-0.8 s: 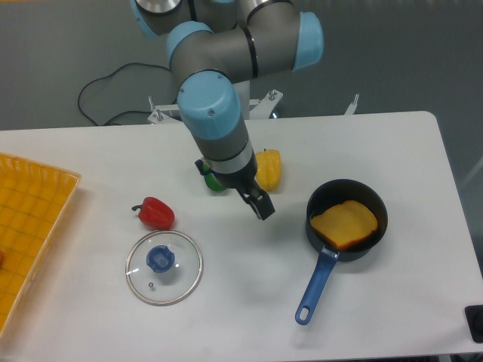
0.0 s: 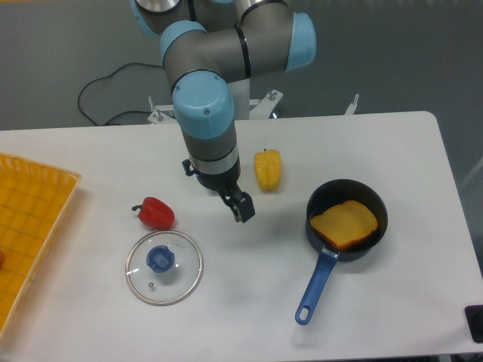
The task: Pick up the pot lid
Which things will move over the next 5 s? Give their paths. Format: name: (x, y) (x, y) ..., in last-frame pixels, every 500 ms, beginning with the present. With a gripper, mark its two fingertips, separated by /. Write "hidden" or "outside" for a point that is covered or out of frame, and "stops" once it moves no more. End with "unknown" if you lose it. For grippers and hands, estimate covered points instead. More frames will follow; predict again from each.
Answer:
gripper: (238, 218)/(210, 187) (228, 229)/(196, 202) (209, 235)/(180, 207) (185, 241)/(162, 209) (183, 246)/(156, 219) (175, 262)/(146, 236) (176, 264)/(148, 238) (176, 266)/(146, 243) (177, 268)/(147, 244) stops

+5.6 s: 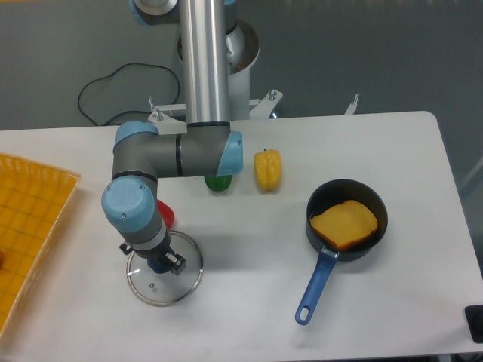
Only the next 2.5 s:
glass pot lid with blue knob: (165, 268) (164, 268) (163, 271) (166, 265) (176, 252) (184, 241)
gripper: (175, 268)/(151, 250) (173, 267)/(152, 252) (172, 269)/(151, 254) (172, 268)/(153, 250) (184, 254)/(166, 233) (192, 242)/(175, 220)

